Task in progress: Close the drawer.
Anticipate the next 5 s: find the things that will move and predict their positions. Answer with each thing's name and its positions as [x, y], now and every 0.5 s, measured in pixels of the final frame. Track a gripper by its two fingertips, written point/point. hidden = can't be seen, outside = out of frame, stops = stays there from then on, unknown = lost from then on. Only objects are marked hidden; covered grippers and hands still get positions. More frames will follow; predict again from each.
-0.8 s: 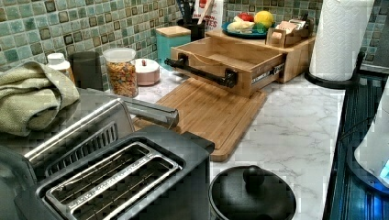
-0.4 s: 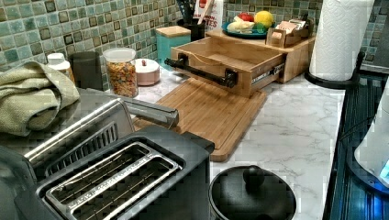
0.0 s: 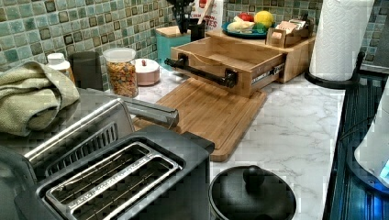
wooden drawer with black handle: [227, 64] [227, 64] [227, 64] [228, 64] [232, 62] [238, 59] [249, 55] [256, 51] stops
black robot gripper: [182, 33]/[185, 33] [177, 65]/[181, 65] [182, 80]/[186, 81] [187, 81]/[191, 81] [194, 77]/[198, 77] [201, 74]/[205, 75] [217, 67]/[220, 68] [226, 62]/[230, 63] stops

